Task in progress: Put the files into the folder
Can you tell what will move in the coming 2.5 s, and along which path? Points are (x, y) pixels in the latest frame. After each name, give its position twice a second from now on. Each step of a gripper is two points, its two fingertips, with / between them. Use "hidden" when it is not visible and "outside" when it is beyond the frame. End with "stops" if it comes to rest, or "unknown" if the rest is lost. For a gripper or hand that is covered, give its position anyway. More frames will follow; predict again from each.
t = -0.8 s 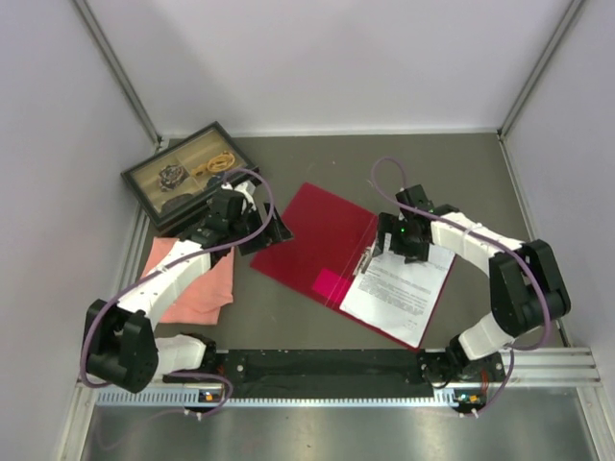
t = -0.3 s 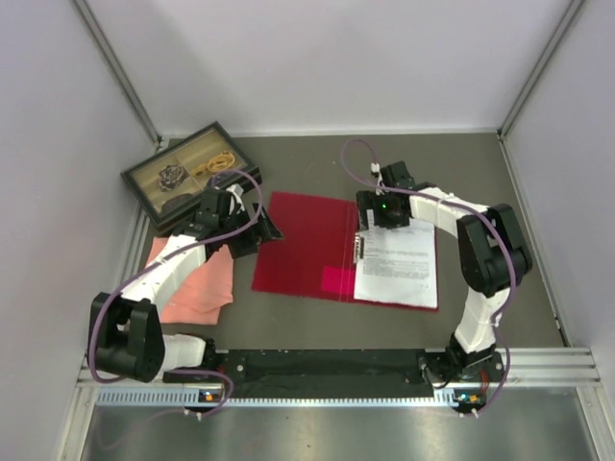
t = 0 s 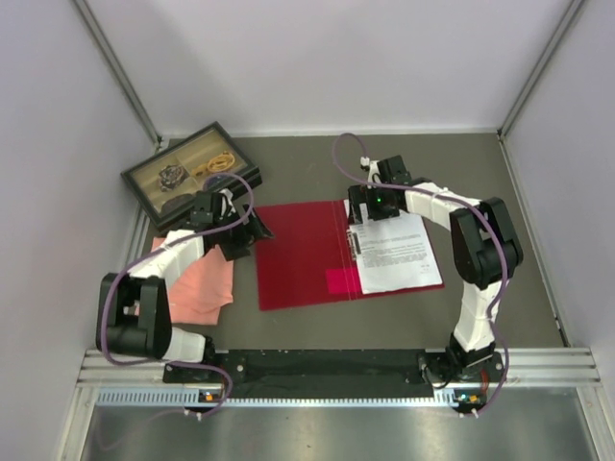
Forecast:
red folder: (345, 251) (339, 251) (325, 252) (314, 253) (332, 253) (335, 264)
white printed paper: (393, 243) (386, 242) (366, 246) (341, 252) (344, 253) hidden
robot's left gripper: (251, 252)/(273, 237) (266, 263)/(276, 252) (267, 242)/(267, 242) (253, 234)/(256, 233) (308, 230)/(330, 223) (345, 247)/(368, 240)
robot's right gripper: (350, 223)/(375, 218) (344, 222)/(368, 218) (335, 225)/(357, 225) (369, 228)/(395, 237) (363, 239)/(386, 251) (418, 229)/(444, 247)

